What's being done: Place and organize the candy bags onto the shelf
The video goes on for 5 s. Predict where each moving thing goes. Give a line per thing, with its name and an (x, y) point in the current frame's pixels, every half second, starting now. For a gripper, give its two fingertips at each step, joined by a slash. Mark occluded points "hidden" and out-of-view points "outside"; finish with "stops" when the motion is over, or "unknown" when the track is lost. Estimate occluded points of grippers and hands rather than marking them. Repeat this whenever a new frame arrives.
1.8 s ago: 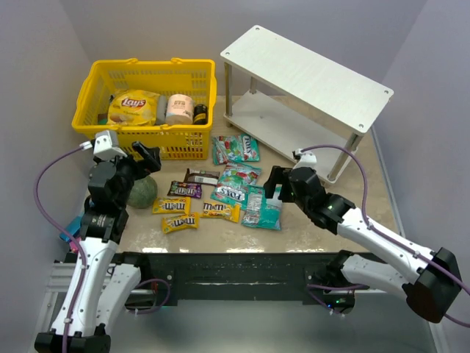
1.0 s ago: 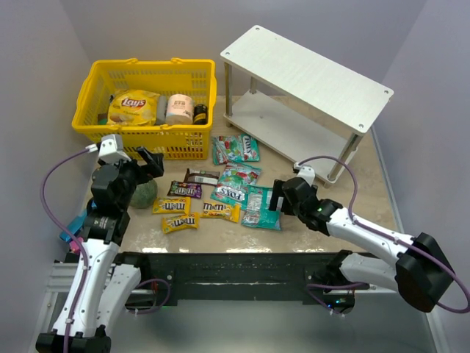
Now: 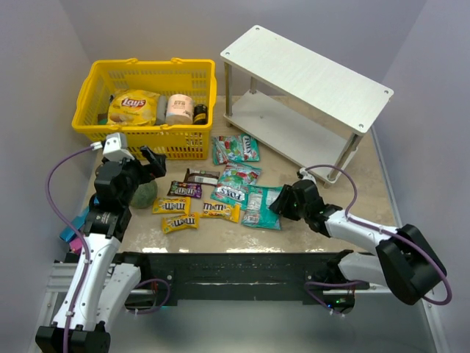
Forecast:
teal candy bag with white label panels: (263, 207) (264, 198) (260, 150) (254, 91) (252, 55) (251, 42) (251, 42) (253, 42) (257, 44) (263, 47) (263, 47)
robot's right gripper: (271, 208)/(279, 210) (277, 205)/(277, 205) (270, 161)/(270, 161) (264, 75)/(264, 75) (265, 38)/(266, 39) (271, 36)/(282, 43) (267, 39)/(280, 48) (268, 39)/(276, 45) (278, 47)/(278, 47) (281, 47)/(282, 48) (279, 45)/(288, 55)

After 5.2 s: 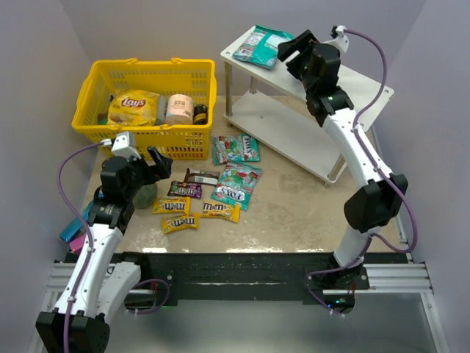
teal Fox's candy bag: (236, 185) (236, 185) (236, 185) (236, 185) (234, 185) (232, 185) (243, 193) (246, 195) stops
robot's left gripper: (147, 165)/(170, 160) (140, 165)/(164, 158) (146, 174)/(169, 168) (147, 180)/(170, 175) (147, 180)/(170, 175) (148, 180)/(170, 175) (180, 188)/(198, 188) (205, 184)/(223, 188) (219, 186)/(234, 191) (230, 191)/(232, 192) (234, 187)/(234, 187)
robot's right gripper: (281, 45)/(295, 58) (264, 97)/(285, 96) (251, 174)/(270, 175) (246, 179)/(261, 187) (237, 182)/(249, 191) (246, 189)/(246, 189) (258, 194)/(258, 194) (258, 201)/(276, 209) (252, 197)/(267, 204) (249, 195)/(261, 203) (254, 199)/(260, 203)

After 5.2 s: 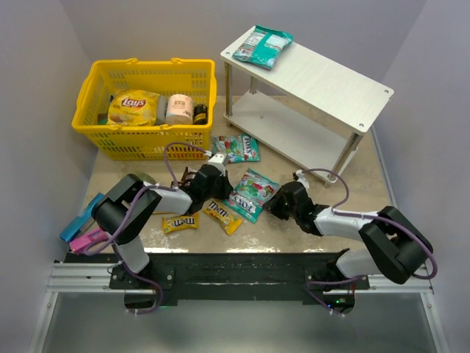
teal Fox's candy bag: (251, 195) (251, 195) (251, 195) (253, 196) (254, 179) (256, 134) (272, 93) (305, 78) (304, 71) stops
robot's left gripper: (232, 188)/(232, 188) (227, 188)/(229, 188) (232, 190)/(235, 191) (234, 188)/(235, 188) (212, 175)/(222, 176) (183, 177)/(199, 178) (173, 184)/(190, 184) stops
robot's right gripper: (263, 206)/(265, 207) (264, 204)/(277, 211) (255, 198)/(267, 204) (259, 200)/(259, 200) (264, 189)/(264, 189) (262, 139)/(262, 139) (290, 77)/(290, 77) (316, 77)/(316, 77) (316, 68)/(317, 68) (317, 71)/(328, 78) (324, 64)/(340, 71)

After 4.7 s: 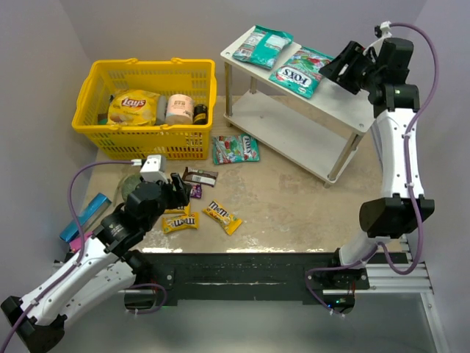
teal Fox's candy bag: (235, 149) (235, 149) (235, 149) (235, 149) (235, 149) (235, 149) (235, 149) (240, 152) (247, 168) (252, 180) (253, 180)
robot's left gripper: (172, 185)/(190, 185) (172, 185)/(191, 185) (172, 187)/(192, 187) (167, 190)/(187, 189) (164, 193)/(184, 193) (165, 193)/(184, 193) (161, 192)/(181, 191) stops
robot's right gripper: (321, 70)/(334, 78) (298, 73)/(315, 76) (233, 158)/(249, 157) (230, 165)/(241, 175) (230, 138)/(235, 153) (233, 150)/(237, 165) (233, 152)/(236, 161) (241, 160)/(241, 160) (252, 180)/(252, 180) (261, 190)/(265, 192) (256, 188)/(268, 196)

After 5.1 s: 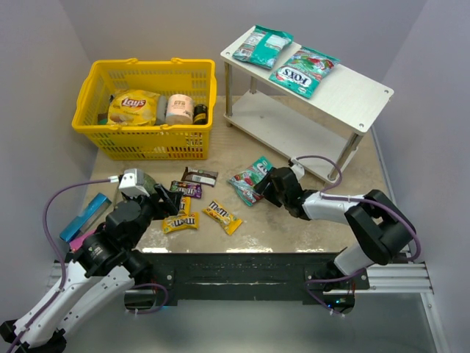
teal Fox's candy bag: (253, 180) (254, 180) (257, 178) (258, 169) (252, 146) (272, 114) (315, 94) (346, 74) (352, 84) (355, 95) (355, 97)
robot's right gripper: (255, 188)/(266, 195) (262, 192)/(262, 193) (266, 190)/(266, 190) (261, 169)/(261, 169) (253, 148)/(253, 148) (279, 112)/(279, 112) (317, 92)/(317, 92) (353, 68)/(353, 68) (364, 94)/(364, 94) (372, 97)/(373, 98) (370, 106)/(372, 107)

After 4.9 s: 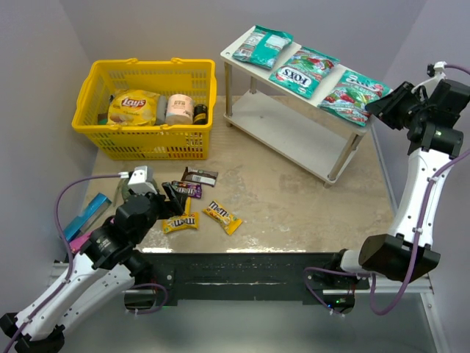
robot's left gripper: (165, 196)/(186, 194) (165, 195)/(186, 194) (165, 195)/(186, 194) (165, 195)/(186, 194) (163, 195)/(187, 194) (163, 195)/(187, 194) (166, 196)/(190, 194) (190, 204)/(209, 205) (202, 206)/(213, 206) (207, 211)/(215, 212) (211, 210)/(216, 211)
robot's right gripper: (369, 106)/(372, 108) (371, 104)/(372, 105) (370, 102)/(372, 104) (371, 93)/(386, 108) (359, 81)/(378, 84) (242, 130)/(255, 116) (222, 200)/(236, 191) (223, 212)/(234, 207) (225, 210)/(230, 208) (222, 213)/(231, 208) (226, 215)/(228, 214)

